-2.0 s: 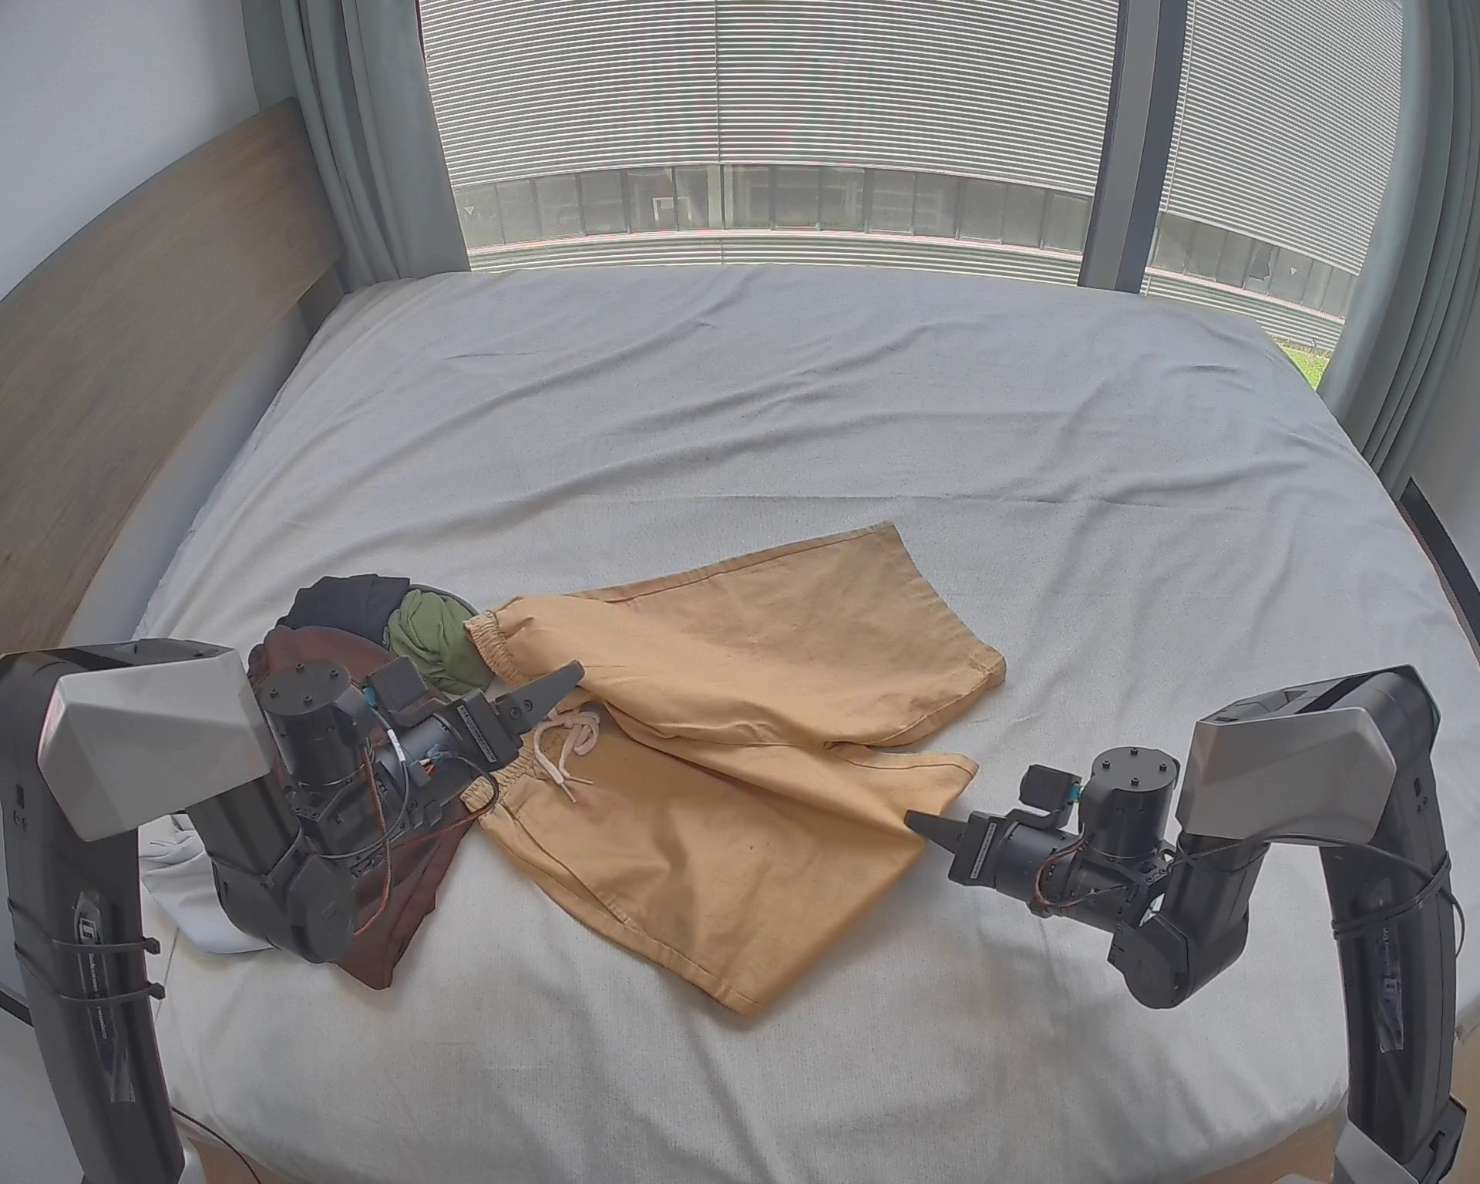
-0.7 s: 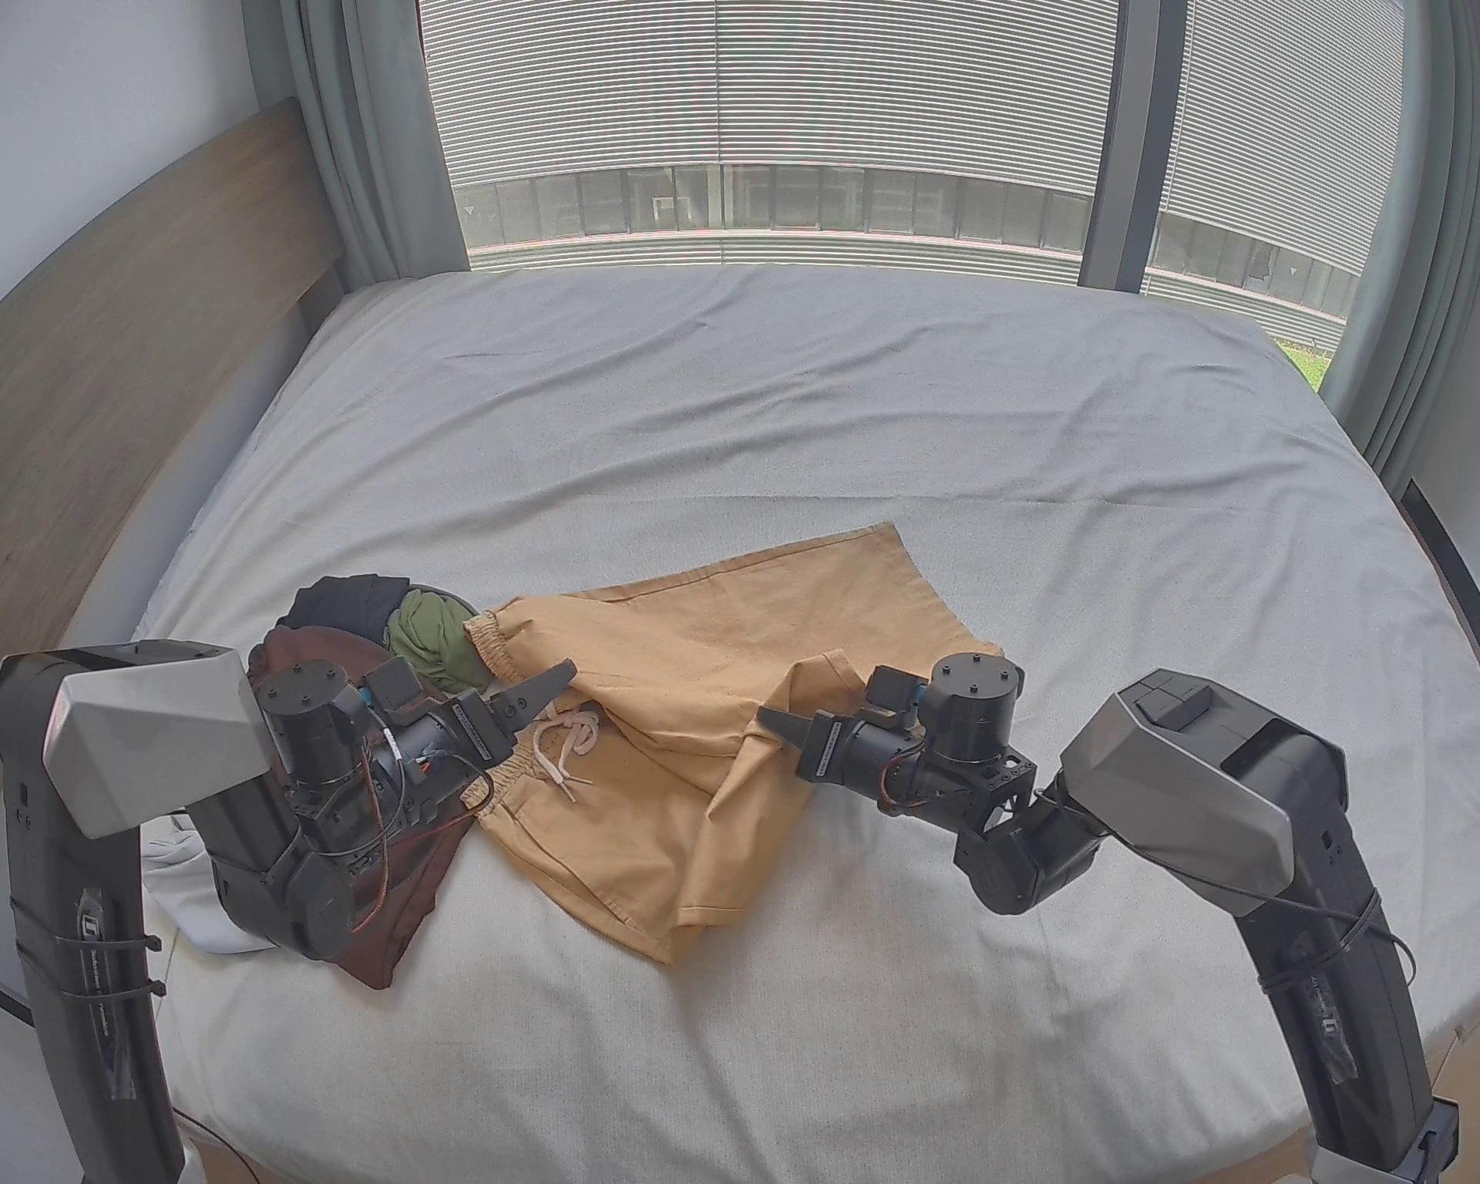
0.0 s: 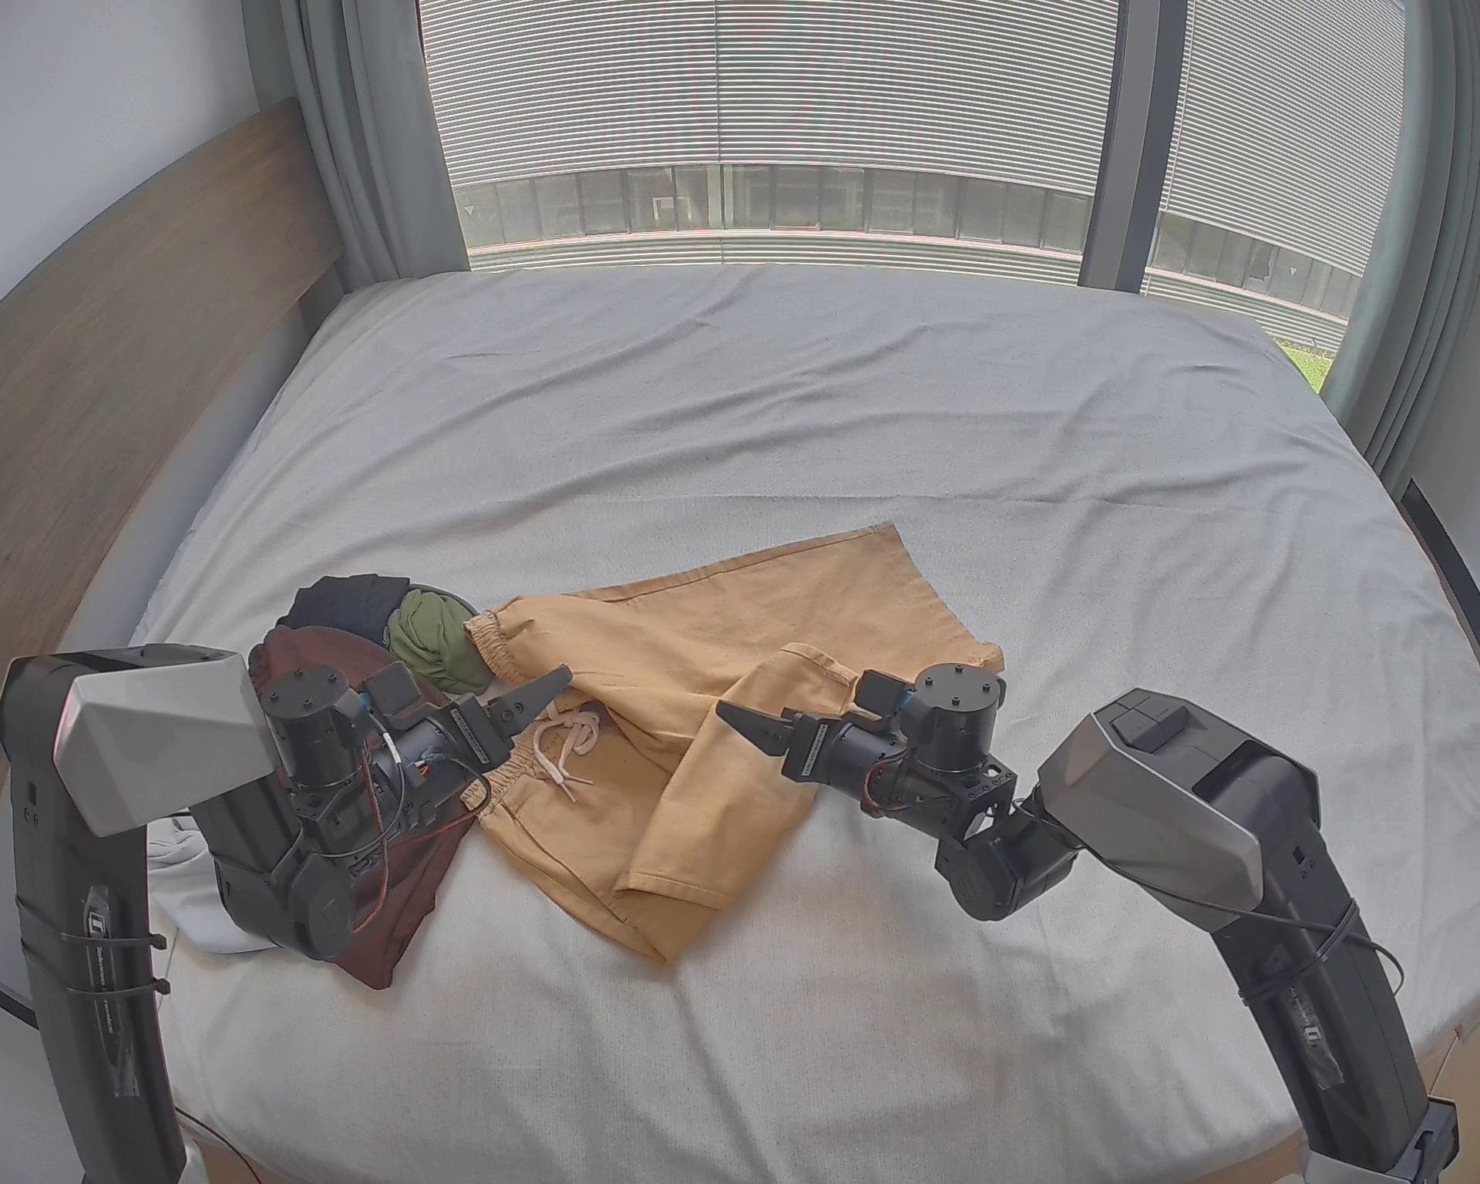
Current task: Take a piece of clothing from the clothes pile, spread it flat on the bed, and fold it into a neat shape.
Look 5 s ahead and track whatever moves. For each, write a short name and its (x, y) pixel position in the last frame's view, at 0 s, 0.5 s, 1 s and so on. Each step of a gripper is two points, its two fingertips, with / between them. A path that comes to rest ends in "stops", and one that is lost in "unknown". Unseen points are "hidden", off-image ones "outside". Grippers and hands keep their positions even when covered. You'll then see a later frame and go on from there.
tan shorts: (703, 712) (703, 712) (703, 712) (703, 712) (703, 712) (706, 714) (709, 716) (721, 724) (741, 735) (759, 743) (768, 750)
robot's right gripper: (724, 702)/(787, 709) (785, 719)/(853, 728) (779, 771)/(847, 777) (747, 776)/(811, 785) (747, 763)/(808, 774) (743, 764)/(802, 775) (759, 780)/(782, 784) (808, 793)/(811, 793) (920, 806)/(923, 806) (982, 817)/(985, 818) (1018, 844)/(1021, 845)

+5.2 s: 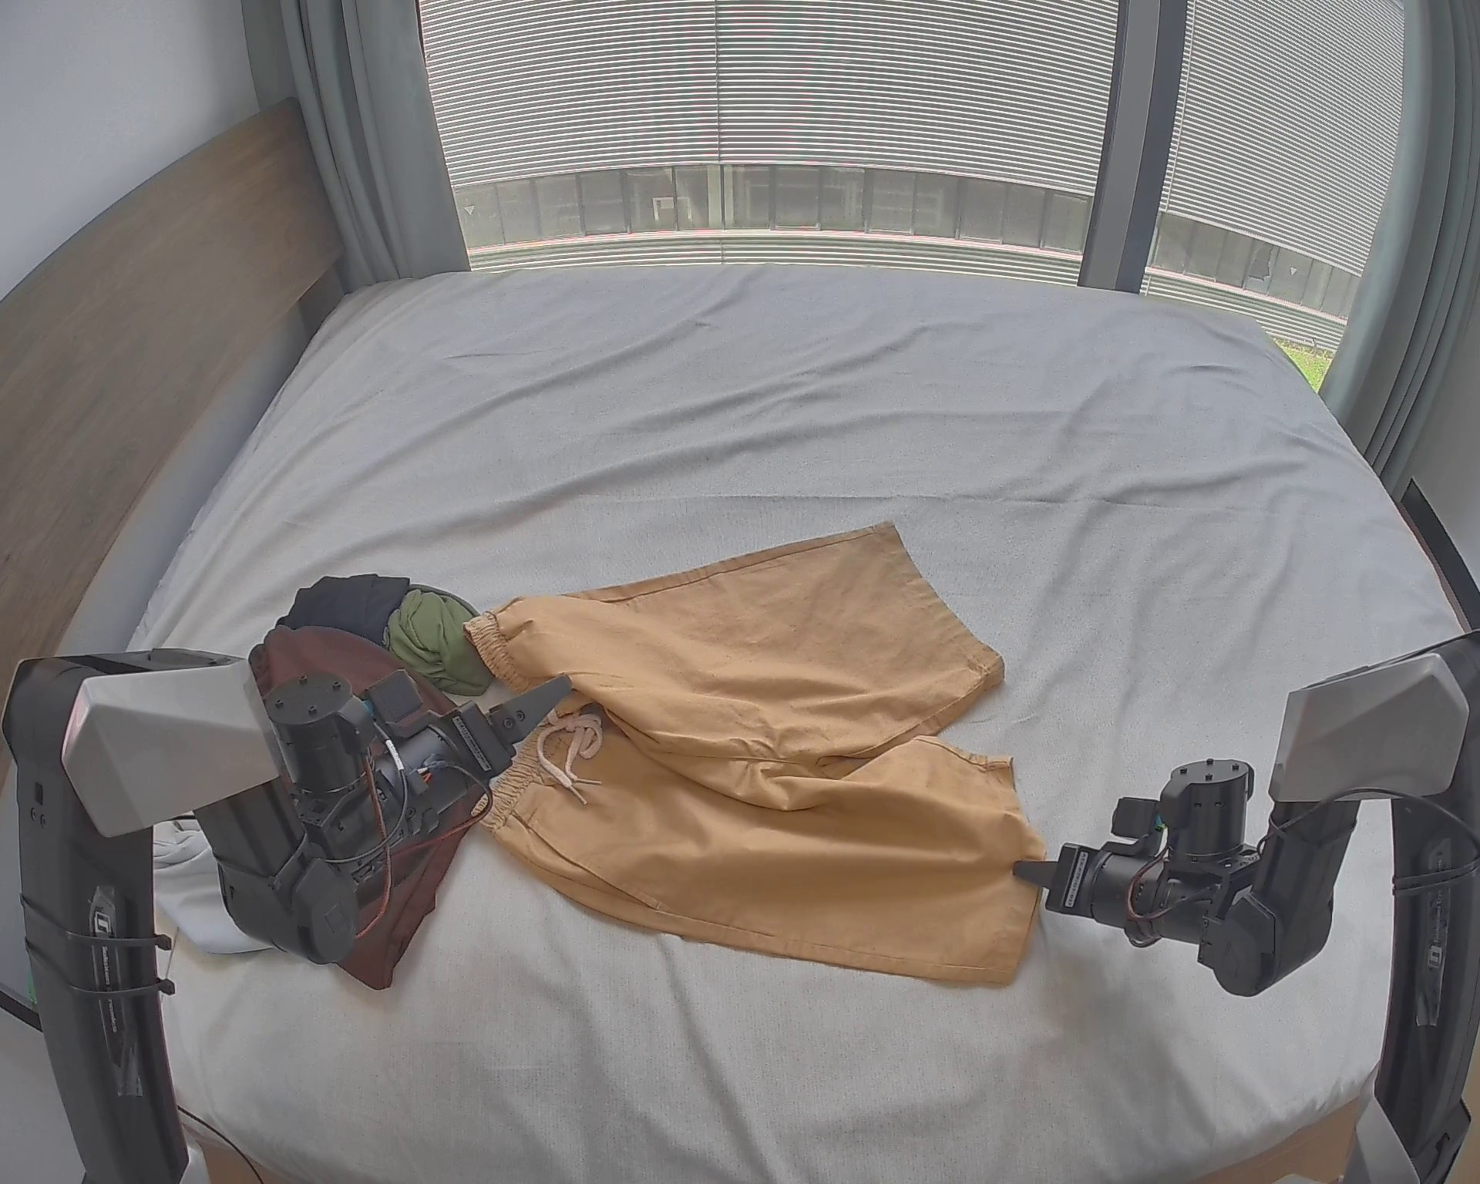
robot's left gripper: (504, 709)/(564, 681) (504, 708)/(564, 680) (504, 707)/(564, 680) (504, 707)/(563, 680) (504, 707)/(564, 680) (502, 707)/(562, 680) (477, 703)/(535, 673) (428, 762)/(490, 736) (434, 803)/(495, 777) (462, 814)/(522, 788) (473, 814)/(533, 789)
robot's right gripper: (1019, 860)/(1022, 860) (1012, 867)/(1027, 870) (994, 773)/(1051, 792) (970, 751)/(1027, 773) (993, 762)/(996, 764) (1029, 723)/(1032, 724) (1030, 714)/(1033, 715) (1040, 673)/(1094, 697) (1055, 667)/(1109, 692) stops

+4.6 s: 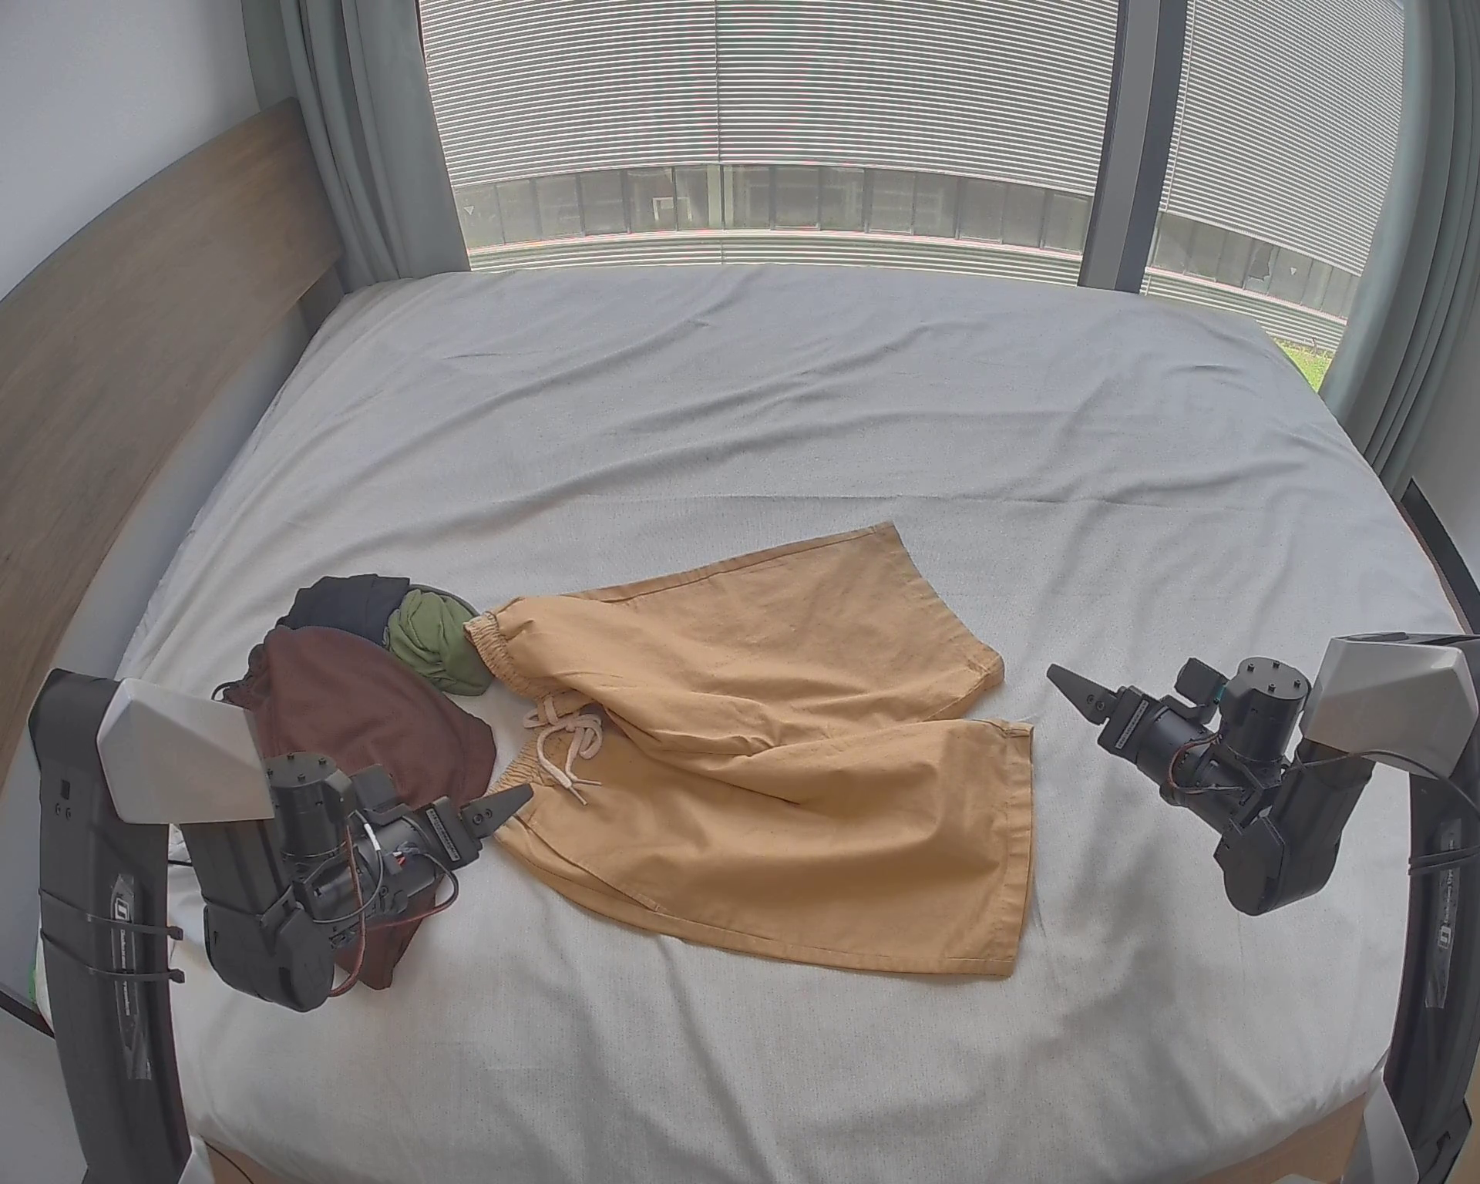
tan shorts: (770, 749) (770, 749) (770, 749) (770, 749) (770, 749) (770, 749) (770, 749) (770, 749) (769, 753) (765, 773) (761, 788)
robot's left gripper: (466, 814)/(526, 788) (475, 813)/(536, 788) (493, 808)/(524, 795) (506, 806)/(510, 804) (505, 809)/(509, 807) (505, 810)/(509, 808) (504, 808)/(508, 806) (504, 808)/(508, 807) (503, 814)/(507, 812) (490, 871)/(495, 870) (457, 915)/(463, 914)
robot's right gripper: (1055, 666)/(1109, 692) (1056, 666)/(1109, 691) (1055, 668)/(1109, 694) (1039, 815)/(1105, 821) (1002, 899)/(1066, 897) (958, 929)/(1024, 922) (938, 964)/(1001, 960) (964, 956)/(989, 956) (986, 954)/(990, 954) (1015, 987)/(1018, 987) (1027, 1008)/(1031, 1008)

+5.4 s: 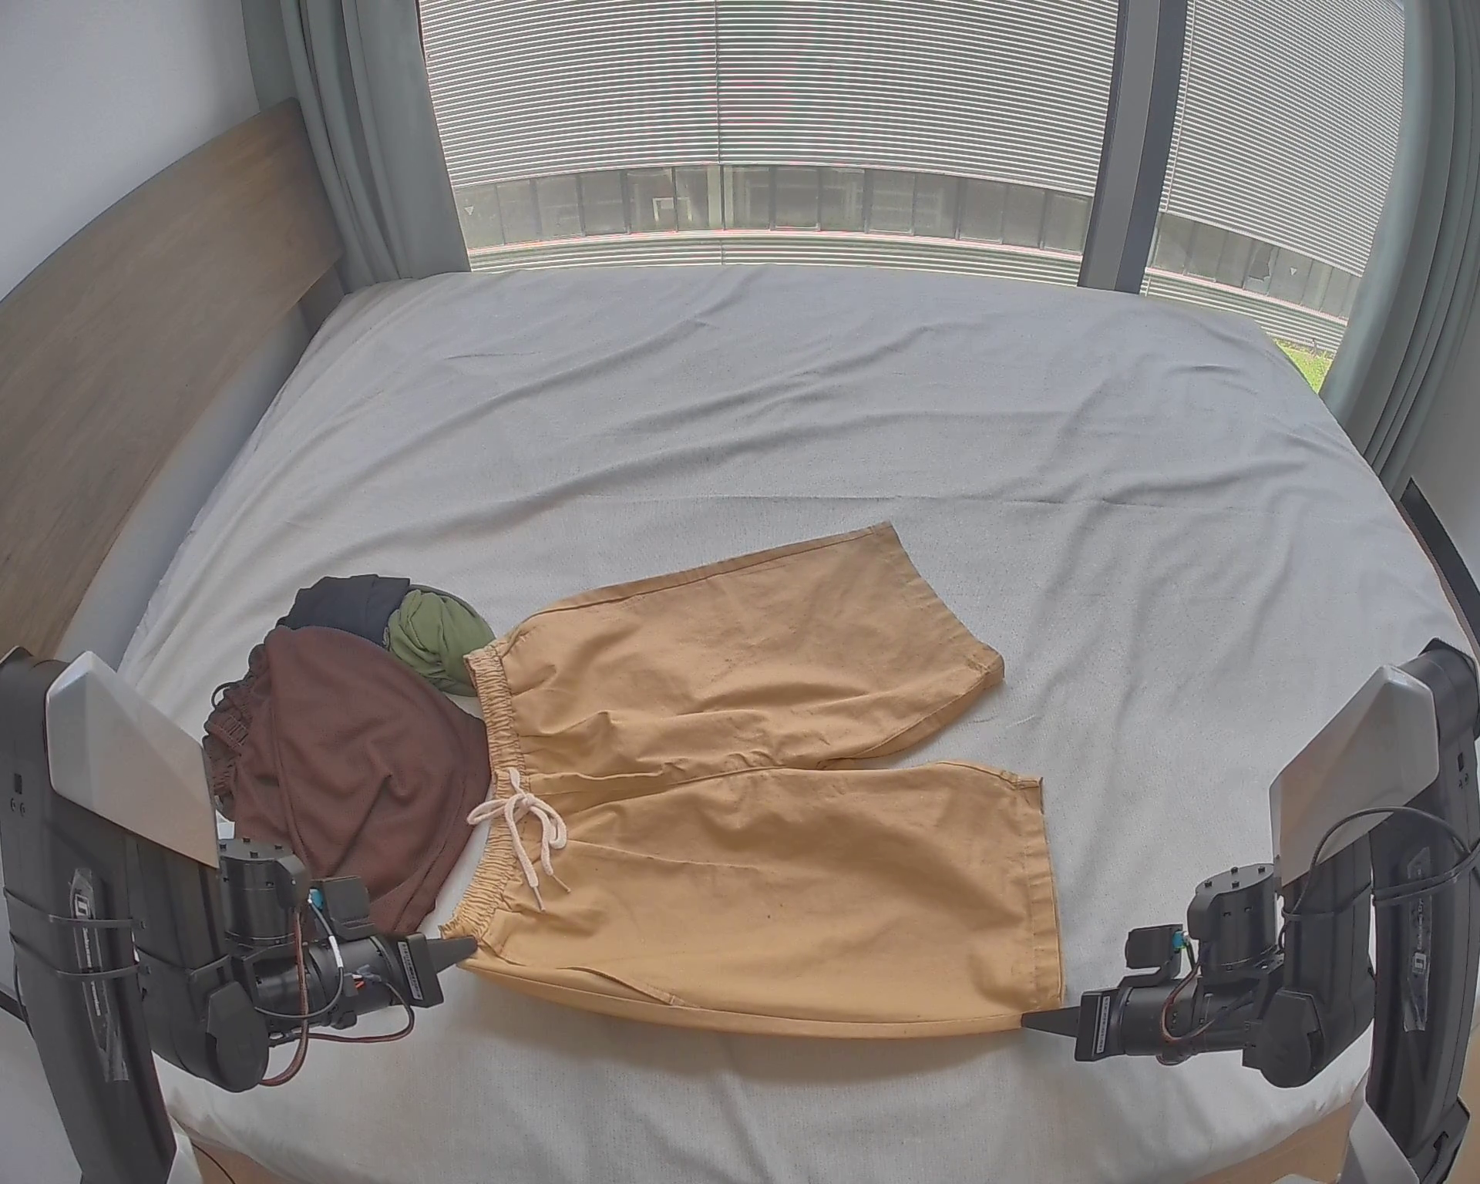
tan shorts: (758, 800) (758, 802) (757, 804) (756, 805) (757, 806) (758, 808) (756, 799) (754, 791) (756, 764) (760, 741) (765, 732)
robot's left gripper: (462, 940)/(468, 940) (466, 946)/(471, 946) (468, 947)/(473, 947) (471, 948)/(476, 948) (473, 949)/(478, 949) (474, 973)/(480, 973) (473, 979)/(479, 980) (482, 911)/(487, 912) (476, 875)/(481, 875) (474, 840)/(479, 838) (473, 814)/(478, 812)
robot's right gripper: (1031, 1013)/(1034, 1013) (1032, 1013)/(1036, 1013) (999, 1016)/(1066, 1004) (988, 1009)/(1056, 998) (1020, 1005)/(1023, 1004) (1038, 1014)/(1041, 1013) (1046, 1004)/(1050, 1004) (1047, 908)/(1050, 907) (1049, 819)/(1052, 819) (1052, 740)/(1056, 741) (1047, 684)/(1050, 684)

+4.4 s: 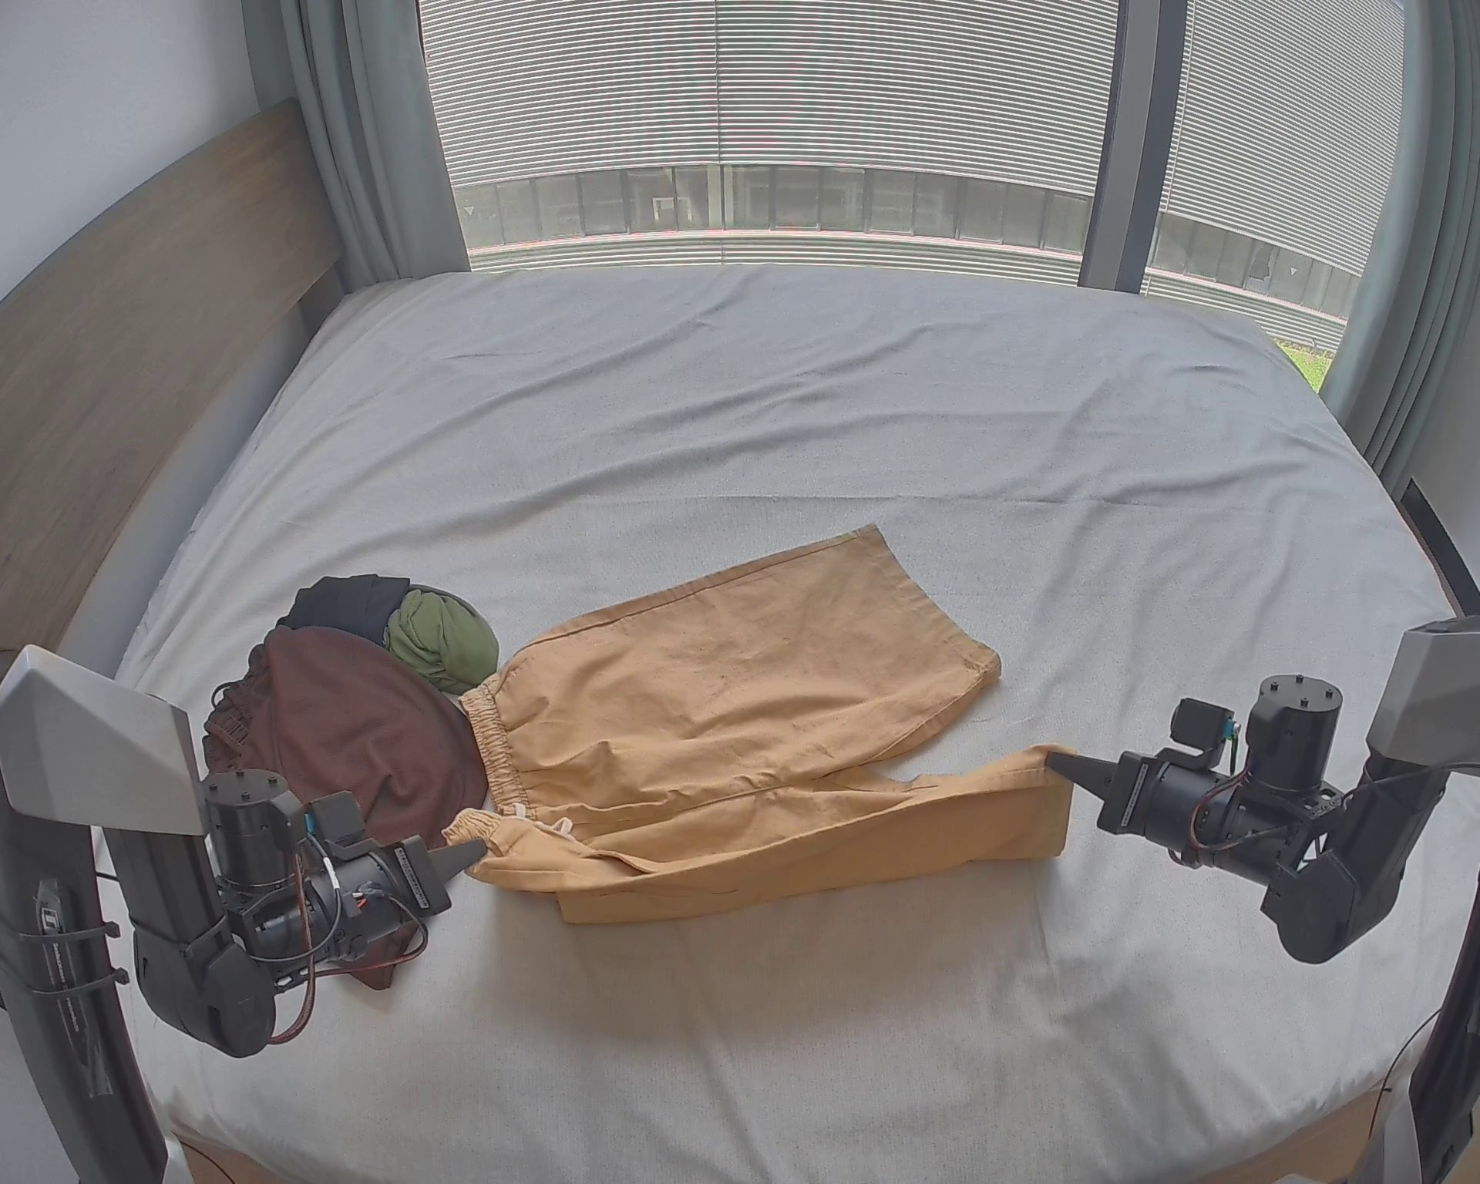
tan shorts: (758, 742) (764, 733) (768, 723) (767, 709) (764, 697) (754, 691) (745, 688) stops
robot's left gripper: (475, 846)/(480, 845) (474, 821)/(478, 819) (474, 790)/(479, 787) (472, 779)/(476, 776) (466, 762)/(470, 759) (460, 742)/(464, 738) (454, 728)/(458, 725) (453, 717)/(457, 713) (457, 720)/(461, 717) (457, 724)/(464, 718) (413, 724)/(467, 669)
robot's right gripper: (1053, 753)/(1057, 754) (1048, 693)/(1052, 694) (1047, 632)/(1050, 634) (1030, 571)/(1033, 573) (1008, 531)/(1011, 533) (981, 512)/(985, 514) (950, 512)/(953, 513) (945, 515)/(949, 516) (938, 519)/(942, 520) (927, 531)/(940, 537) (895, 518)/(963, 544)

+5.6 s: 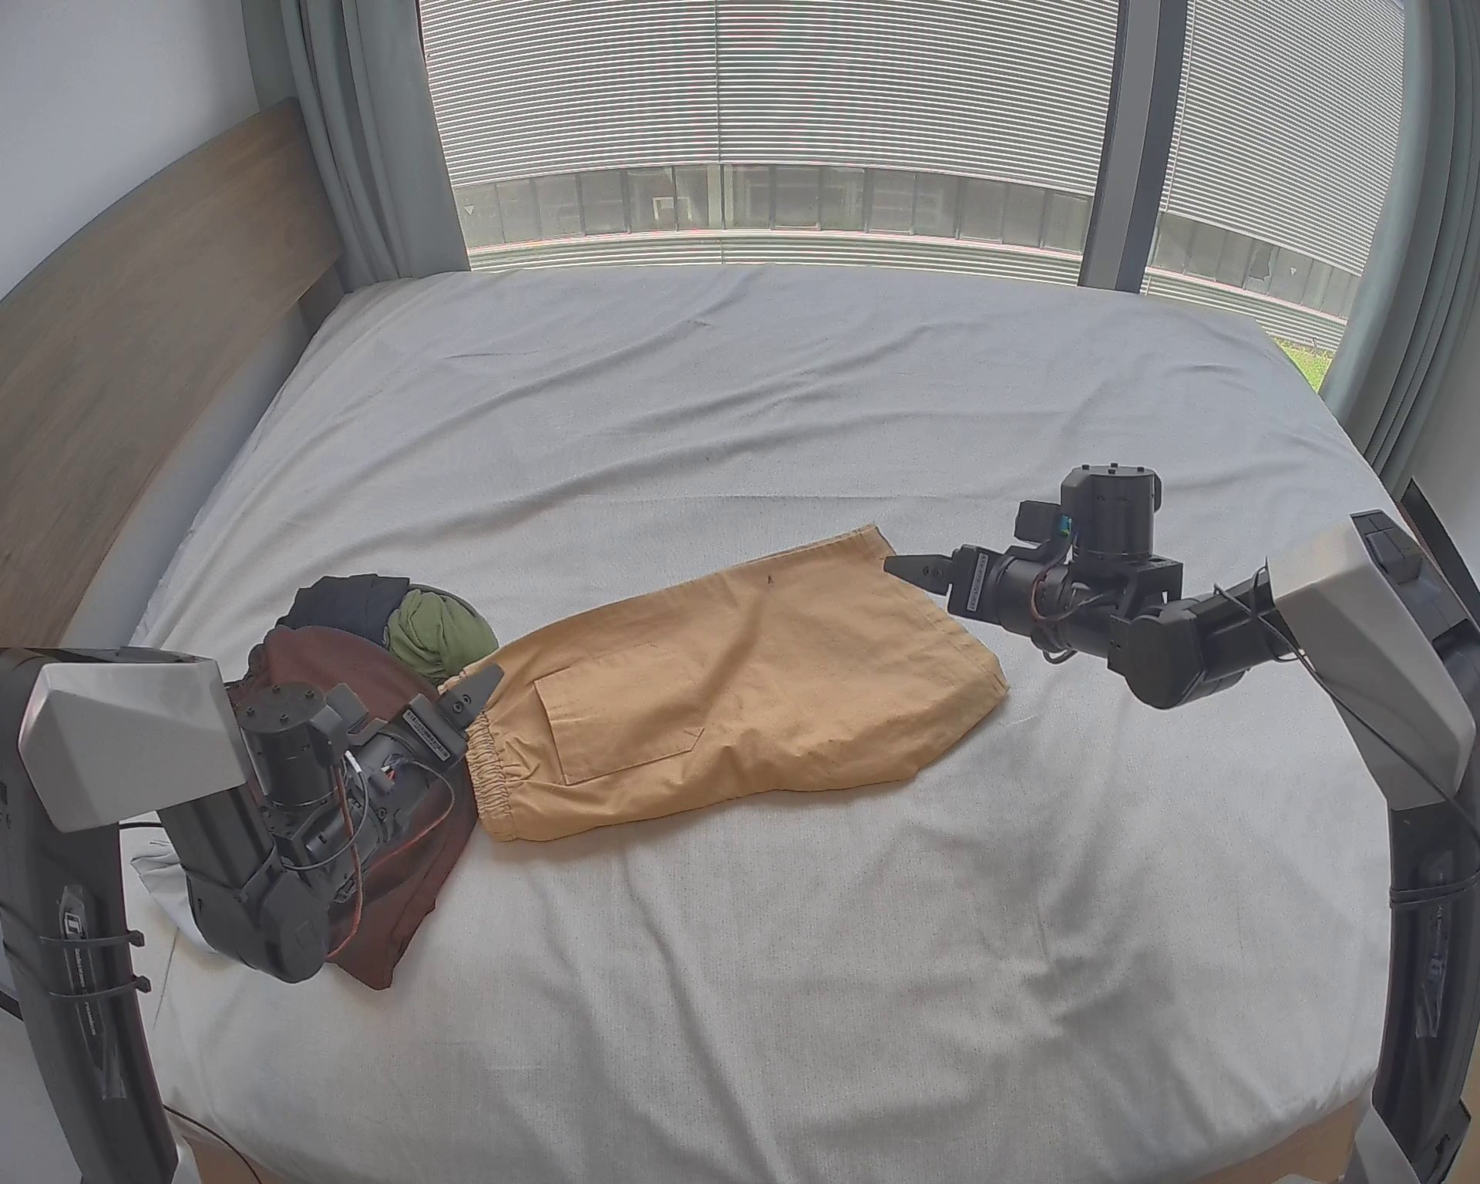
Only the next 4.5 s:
robot's left gripper: (437, 724)/(495, 670) (481, 721)/(547, 676) (471, 715)/(546, 686) stops
robot's right gripper: (892, 560)/(968, 580) (904, 636)/(981, 646) (901, 683)/(975, 694) (892, 714)/(964, 728) (883, 734)/(953, 754) (838, 733)/(904, 762) (815, 711)/(877, 743) (814, 704)/(873, 740) (842, 736)/(849, 740) (857, 753)/(861, 755)

